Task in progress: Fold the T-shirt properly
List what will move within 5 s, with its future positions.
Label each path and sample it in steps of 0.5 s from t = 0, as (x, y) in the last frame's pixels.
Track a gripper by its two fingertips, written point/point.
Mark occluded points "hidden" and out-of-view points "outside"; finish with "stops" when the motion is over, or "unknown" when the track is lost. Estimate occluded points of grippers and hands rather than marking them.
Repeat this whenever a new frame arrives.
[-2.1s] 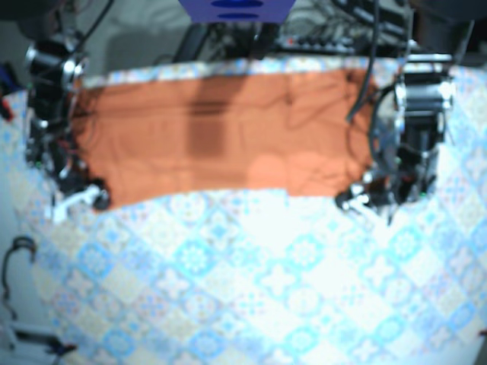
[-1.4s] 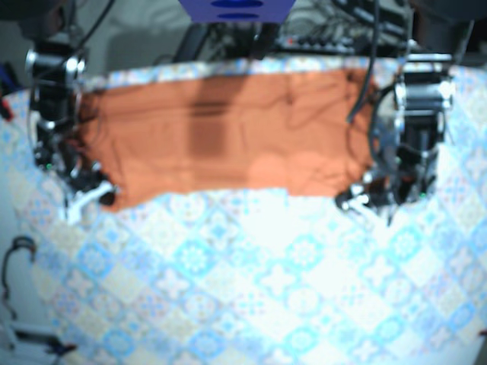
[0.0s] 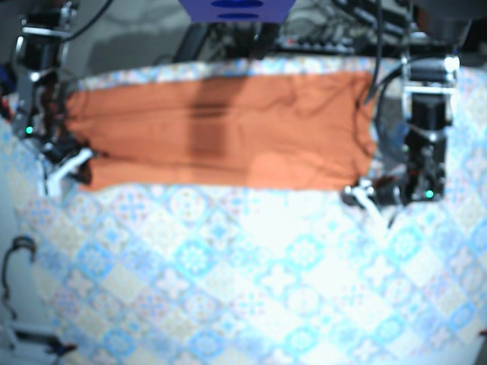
orange T-shirt: (221, 133) (221, 126) (220, 121) (218, 118) (217, 114) (216, 111) stops
robot's left gripper: (338, 194)/(337, 194) (341, 178)/(340, 177) (339, 170)/(338, 170) (327, 145)/(326, 145) (332, 143)/(332, 142) (330, 125)/(330, 125) (338, 117)/(338, 116) (340, 115)/(339, 115) (340, 114)/(334, 108) stops
robot's right gripper: (96, 175)/(95, 175) (88, 165)/(87, 165) (85, 150)/(84, 150) (85, 149)/(84, 149) (68, 149)/(67, 149) (78, 134)/(77, 134) (80, 130)/(79, 130) (89, 122)/(88, 122) (97, 123)/(87, 122) (91, 123)/(76, 122) (90, 124)/(74, 123)

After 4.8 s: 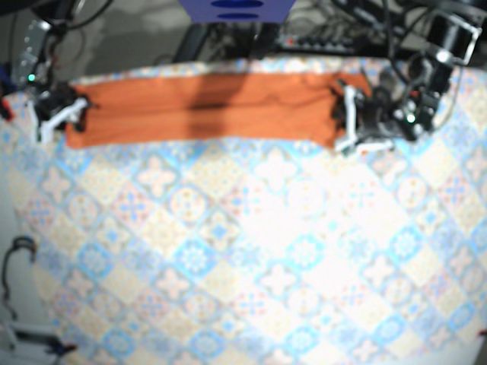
orange T-shirt: (217, 109) (217, 109) (217, 109) (217, 109) (217, 109) (217, 109) (217, 109) (219, 109) (223, 110) (228, 111) (233, 111)
robot's right gripper: (90, 124)/(74, 123) (77, 122)/(58, 119) (66, 138)/(51, 130) (65, 121)/(59, 108) (78, 121)/(71, 110) (86, 124)/(79, 113) (91, 120)/(83, 112) (96, 114)/(94, 113) (97, 114)/(95, 114) (114, 123)/(111, 123) (134, 131)/(132, 131)

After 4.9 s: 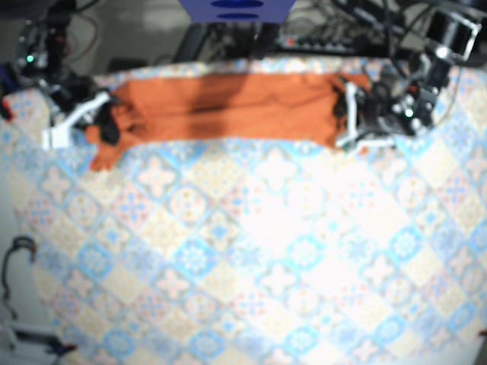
orange T-shirt: (231, 111) (242, 110) (253, 110) (258, 109) stops
robot's left gripper: (344, 115)/(336, 105) (344, 115)/(336, 105) (344, 115)/(336, 105) (344, 115)/(336, 105) (344, 115)/(336, 105) (345, 115)/(338, 106) (347, 117)/(339, 107) (348, 117)/(341, 108) (370, 126)/(359, 116) (405, 123)/(385, 113) (380, 106)/(363, 101)
robot's right gripper: (125, 132)/(122, 132) (179, 107)/(176, 108) (216, 106)/(213, 107) (217, 109)/(214, 110) (224, 110)/(221, 112) (226, 110)/(223, 112) (239, 99)/(223, 109) (209, 120)/(193, 128) (144, 137)/(126, 140) (122, 142)/(105, 142) (122, 140)/(105, 141)

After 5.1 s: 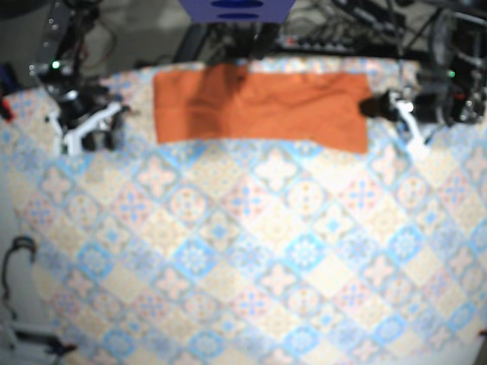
orange T-shirt: (260, 107) (260, 107) (260, 106) (256, 105) (237, 108) (219, 110) (212, 106) (207, 106) (203, 106) (199, 106) (198, 108)
robot's left gripper: (374, 109)/(358, 104) (354, 112)/(338, 106) (345, 107)/(332, 101) (338, 97)/(337, 97) (299, 108)/(298, 107) (243, 111)/(242, 109) (215, 100)/(214, 98) (199, 107)/(199, 105) (176, 109)/(175, 107) (175, 108)/(175, 106) (175, 112)/(174, 97)
robot's right gripper: (121, 139)/(104, 140) (121, 138)/(104, 139) (122, 138)/(105, 139) (122, 138)/(105, 139) (122, 138)/(105, 139) (124, 135)/(107, 135) (127, 134)/(110, 134) (134, 126)/(116, 127) stops

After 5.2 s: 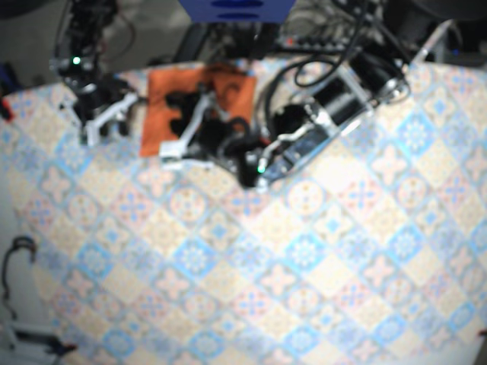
robot's left gripper: (176, 116)/(174, 93) (176, 115)/(173, 79) (171, 104)/(168, 68) (163, 100)/(162, 65) (194, 150)/(188, 128) (228, 164)/(228, 164) (229, 177)/(229, 177) (222, 174)/(222, 174) (224, 167)/(224, 167) (234, 157)/(234, 156) (234, 156)/(234, 156)
robot's right gripper: (134, 127)/(116, 127) (133, 129)/(116, 129) (136, 130)/(119, 129) (135, 130)/(117, 130) (133, 126)/(120, 126) (107, 80)/(107, 80) (130, 60)/(129, 60) (163, 42)/(163, 42) (152, 44)/(152, 44) (161, 49)/(161, 49) (158, 70)/(158, 70)

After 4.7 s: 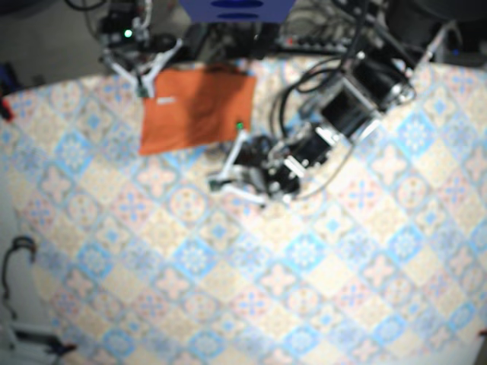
orange T-shirt: (197, 109) (196, 114) (197, 119) (200, 123) (205, 126) (210, 129) (213, 131) (211, 132) stops
robot's left gripper: (234, 157)/(234, 156) (234, 154)/(234, 154) (243, 142)/(243, 142) (258, 137)/(258, 137) (254, 122)/(254, 122) (242, 109)/(242, 109) (236, 105)/(236, 105) (237, 106)/(237, 106) (245, 106)/(245, 106) (261, 107)/(261, 106) (280, 109)/(280, 109)
robot's right gripper: (160, 57)/(160, 57) (158, 81)/(158, 81) (159, 93)/(159, 93) (165, 109)/(164, 109) (174, 120)/(174, 120) (184, 143)/(184, 143) (200, 147)/(200, 147) (200, 149)/(200, 149) (174, 153)/(170, 155) (156, 176)/(147, 179) (149, 160)/(138, 162)

